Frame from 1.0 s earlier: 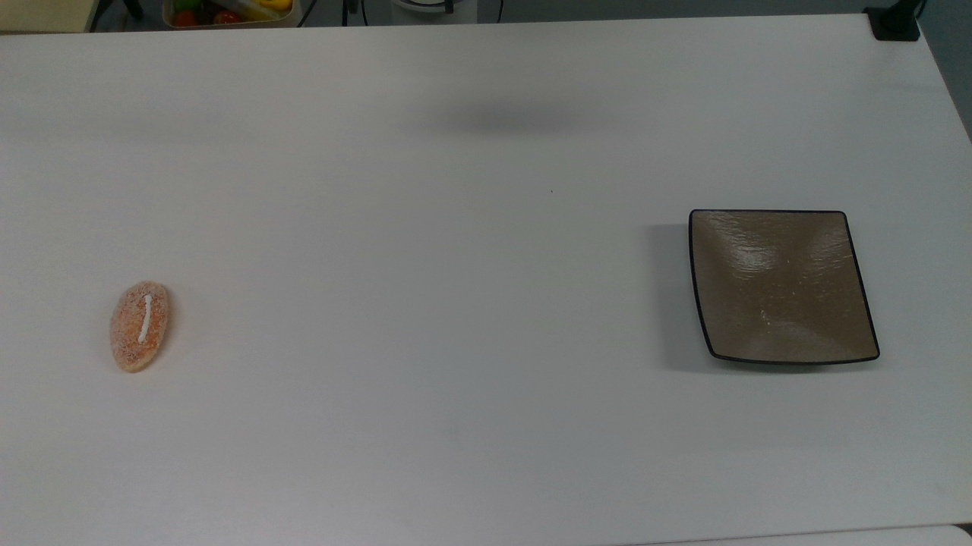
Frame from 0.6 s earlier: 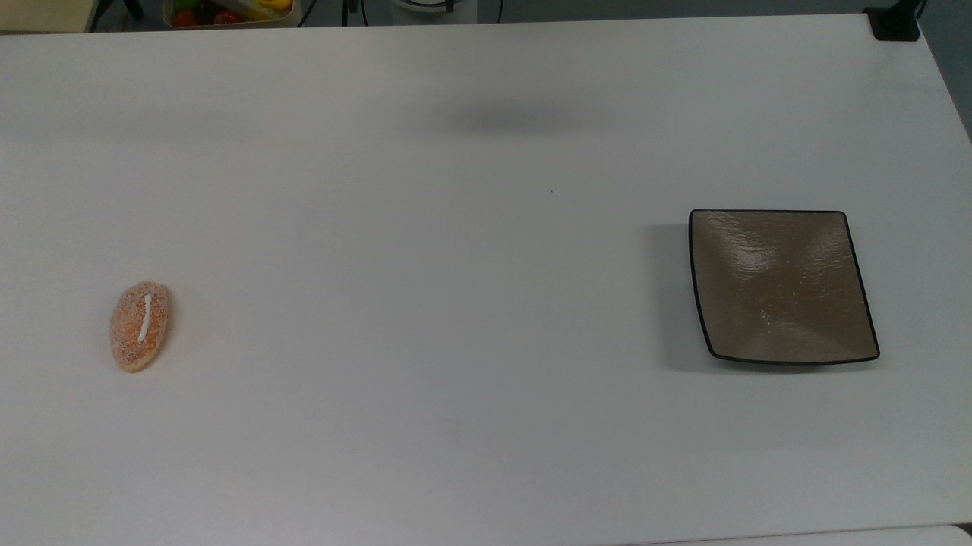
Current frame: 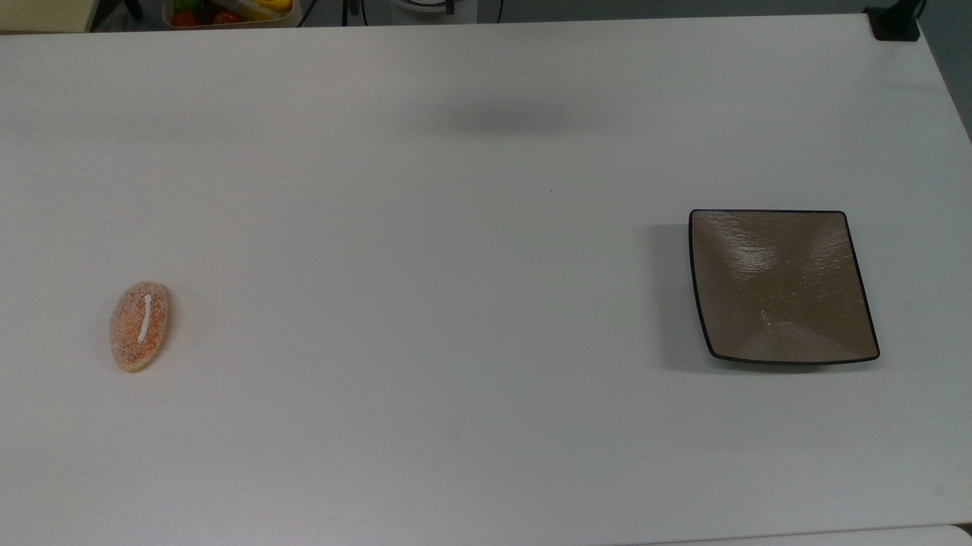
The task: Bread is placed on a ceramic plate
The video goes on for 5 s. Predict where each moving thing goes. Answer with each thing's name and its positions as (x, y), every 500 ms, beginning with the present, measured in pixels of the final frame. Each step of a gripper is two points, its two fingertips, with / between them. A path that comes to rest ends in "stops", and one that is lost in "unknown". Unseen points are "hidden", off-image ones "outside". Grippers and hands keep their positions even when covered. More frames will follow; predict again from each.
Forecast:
oval sesame bread roll: (140, 326) (140, 326) (140, 326) (140, 326) (140, 326) (140, 326) (126, 328) (127, 279) (233, 158) (424, 98) (620, 104)
gripper: (359, 11)/(446, 11) (297, 27)/(386, 33) (164, 112)/(248, 132) (96, 224)/(167, 252) (88, 277)/(153, 303) (104, 306)/(166, 331) (113, 318)/(154, 336) (98, 286)/(128, 298) (212, 148)/(249, 154) (408, 89)/(448, 85) (593, 103)/(633, 97)

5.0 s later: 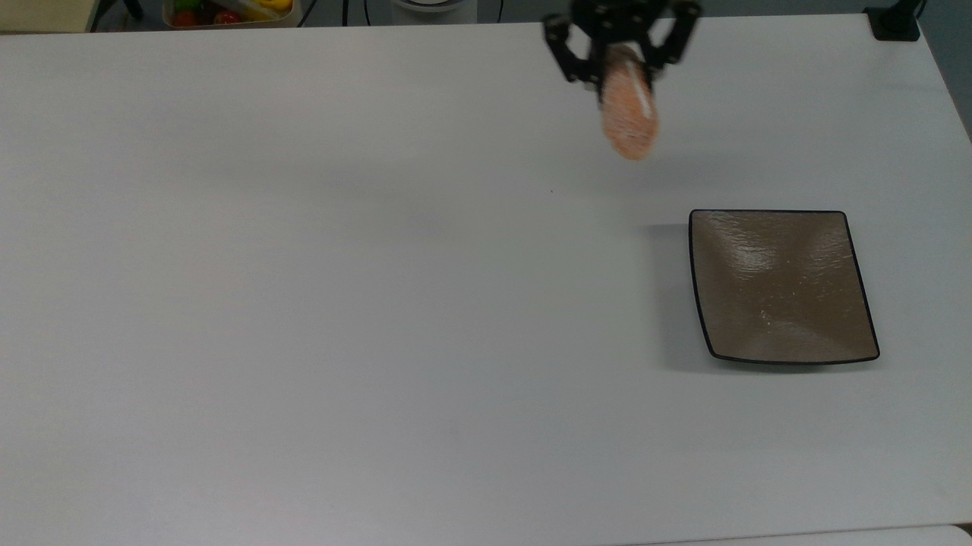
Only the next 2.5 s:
oval sesame bread roll: (629, 105) (744, 210) (782, 267) (782, 284) stops
gripper: (601, 106)/(641, 100) (722, 208)/(761, 207) (764, 266)/(798, 264) (757, 280)/(807, 276) (760, 261)/(839, 256) (633, 135)/(725, 154)

